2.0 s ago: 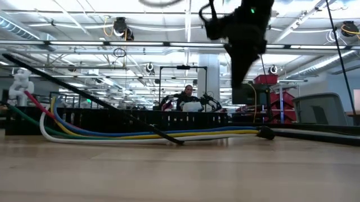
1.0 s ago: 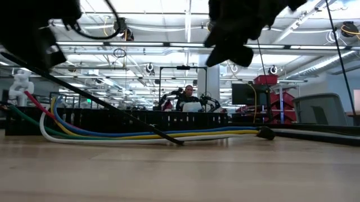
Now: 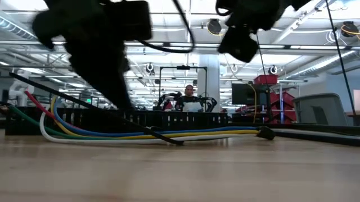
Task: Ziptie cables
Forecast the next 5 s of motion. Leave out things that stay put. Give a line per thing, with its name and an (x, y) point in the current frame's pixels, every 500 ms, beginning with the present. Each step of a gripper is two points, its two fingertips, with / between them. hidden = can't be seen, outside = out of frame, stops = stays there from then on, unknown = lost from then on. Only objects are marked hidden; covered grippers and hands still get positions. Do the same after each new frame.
black zip tie: (100, 110) (99, 110) (98, 110) (100, 110) (102, 111) (110, 108) (127, 92) (133, 94) (137, 93) (142, 91) (146, 90)
robot's left gripper: (130, 111)/(130, 111) (65, 58)/(63, 57) (113, 78)/(103, 67) (123, 107)/(111, 95) (110, 129)/(96, 121) (118, 125)/(115, 123) (133, 102)/(133, 102) (139, 104)/(139, 104) (145, 104)/(145, 104) (147, 100)/(147, 100) (151, 98)/(151, 98)
robot's right gripper: (226, 28)/(220, 51) (256, 30)/(246, 52) (250, 25)/(240, 48) (245, 31)/(238, 52) (246, 31)/(238, 52) (245, 31)/(238, 52) (207, 14)/(207, 34) (221, 51)/(222, 57) (170, 67)/(177, 84) (156, 92)/(161, 99) (161, 100)/(161, 100)

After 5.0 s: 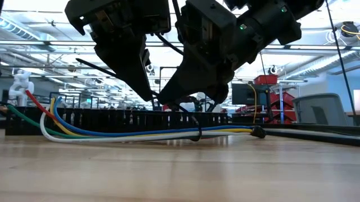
multicolored cable bundle: (127, 134) (128, 122) (130, 110) (131, 104) (129, 128) (128, 137) stops
black zip tie: (146, 90) (150, 75) (154, 61) (158, 53) (165, 70) (174, 74) (182, 70) stops
robot's left gripper: (151, 98)/(151, 98) (159, 66)/(159, 66) (160, 35)/(160, 35) (157, 27)/(157, 27) (157, 36)/(158, 29) (113, 66)/(110, 59) (56, 99)/(29, 82) (91, 96)/(71, 83) (81, 130)/(61, 120) (155, 116)/(154, 102) (113, 105)/(100, 88)
robot's right gripper: (161, 100)/(161, 100) (163, 97)/(163, 97) (164, 98)/(164, 98) (163, 97)/(163, 97) (170, 74)/(177, 90) (255, 81)/(250, 83) (255, 93)/(248, 94) (255, 92)/(248, 94) (250, 90)/(244, 92) (245, 88)/(241, 91) (245, 88)/(241, 91)

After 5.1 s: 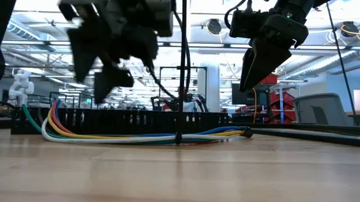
multicolored cable bundle: (128, 137) (128, 137) (128, 137) (128, 137) (128, 137) (128, 137) (130, 137) (130, 121) (126, 80) (146, 87) (170, 127)
black zip tie: (182, 70) (182, 70) (182, 70) (182, 70) (184, 70) (186, 70) (186, 69) (180, 57) (167, 31) (184, 30) (206, 54)
robot's left gripper: (95, 100)/(78, 79) (58, 89)/(8, 72) (97, 101)/(61, 93) (76, 141)/(37, 145) (73, 150)/(61, 152) (61, 148)/(59, 148) (64, 147)/(62, 147) (50, 129)/(49, 129) (71, 65)/(71, 65) (86, 77)/(86, 76) (92, 141)/(89, 140)
robot's right gripper: (245, 88)/(241, 91) (243, 88)/(241, 91) (239, 85)/(238, 89) (238, 85)/(237, 88) (230, 78)/(231, 85) (254, 112)/(245, 112) (237, 146)/(230, 141) (262, 143)/(262, 143) (225, 89)/(225, 89) (240, 83)/(240, 83) (281, 115)/(281, 115)

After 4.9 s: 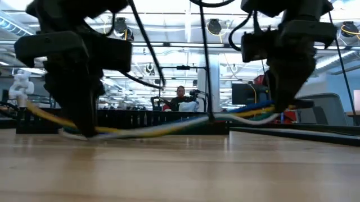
multicolored cable bundle: (168, 127) (179, 128) (178, 130) (174, 130) (172, 129) (174, 130) (181, 130) (196, 131) (207, 134) (187, 125) (157, 98)
black zip tie: (206, 53) (204, 58) (201, 59) (200, 59) (197, 58) (197, 59) (196, 59) (200, 58) (213, 59) (203, 54) (177, 36)
robot's left gripper: (92, 137)/(91, 137) (126, 98)/(117, 85) (171, 127)/(167, 119) (185, 125)/(185, 110) (170, 151)/(177, 155) (119, 155)/(114, 165) (117, 149)/(111, 161) (110, 155)/(95, 164) (108, 157)/(93, 163) (100, 161)/(99, 161) (81, 110)/(81, 110)
robot's right gripper: (278, 112)/(278, 112) (276, 121)/(276, 121) (271, 124)/(271, 124) (266, 124)/(266, 124) (264, 123)/(264, 123) (270, 126)/(270, 126) (283, 126)/(283, 126) (305, 127)/(305, 127) (326, 128)/(326, 128) (319, 127)/(319, 127) (275, 89)/(275, 89)

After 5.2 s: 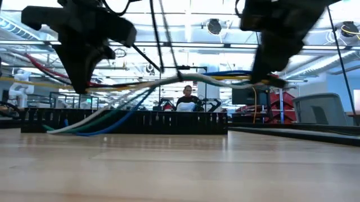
multicolored cable bundle: (145, 87) (130, 65) (154, 41) (180, 35) (192, 39) (176, 15) (166, 8) (160, 8) (156, 8) stops
black zip tie: (167, 29) (161, 16) hidden hidden hidden hidden hidden hidden hidden hidden hidden
robot's left gripper: (78, 92)/(77, 92) (79, 75)/(79, 75) (132, 62)/(133, 62) (140, 60)/(143, 53) (54, 70)/(42, 69) (23, 41)/(35, 35) (70, 30)/(83, 17) (81, 6)/outside outside outside outside
robot's right gripper: (250, 84)/(250, 84) (214, 51)/(214, 51) outside outside outside outside outside outside outside outside outside

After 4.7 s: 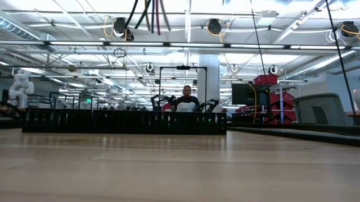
multicolored cable bundle: (151, 6) (156, 6) (146, 8) (152, 5) (155, 4) (155, 2) (159, 2) hidden (171, 1) (121, 7) (120, 22)
robot's left gripper: outside outside outside outside outside outside outside outside outside outside (102, 39)/(103, 38)
robot's right gripper: outside outside outside outside outside outside outside outside outside outside (225, 23)/(225, 23)

